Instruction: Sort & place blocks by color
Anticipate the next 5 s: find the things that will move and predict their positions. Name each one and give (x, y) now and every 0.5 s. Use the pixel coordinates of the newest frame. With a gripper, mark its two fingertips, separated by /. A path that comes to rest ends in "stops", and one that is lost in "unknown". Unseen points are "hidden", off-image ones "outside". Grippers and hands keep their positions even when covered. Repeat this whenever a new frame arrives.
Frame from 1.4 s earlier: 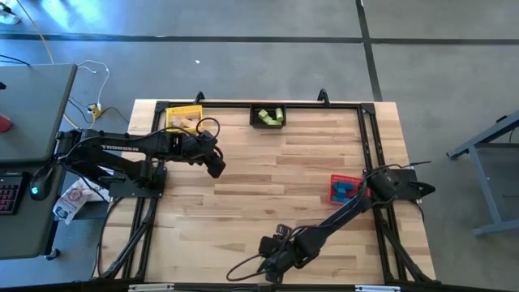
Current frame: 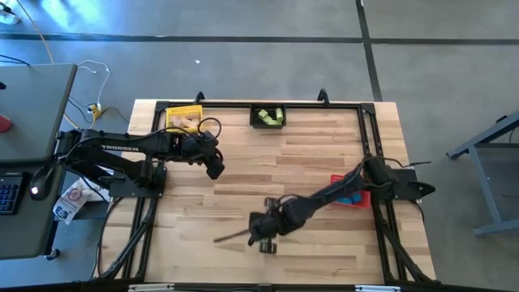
robot's left gripper: (217, 154)/(221, 159) (218, 155)/(222, 161) (223, 163)/(226, 170) (215, 166)/(217, 172) (207, 167)/(208, 173) (206, 171)/(206, 177) (205, 170)/(205, 177) (206, 175)/(204, 182) stops
robot's right gripper: (261, 230)/(261, 229) (260, 176)/(260, 176) (264, 124)/(265, 123) (264, 106)/(265, 106) (265, 113)/(265, 113) (269, 111)/(270, 109) (269, 113)/(273, 107) (256, 130)/(259, 123) (258, 144)/(260, 135) (285, 158)/(287, 149) (307, 168)/(309, 160)

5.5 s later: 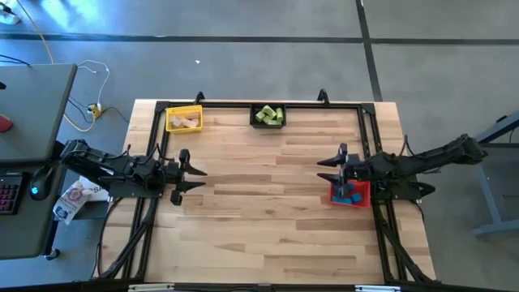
robot's right gripper: (316, 173)/(316, 164) (324, 170)/(324, 162) (326, 164)/(327, 156) stops

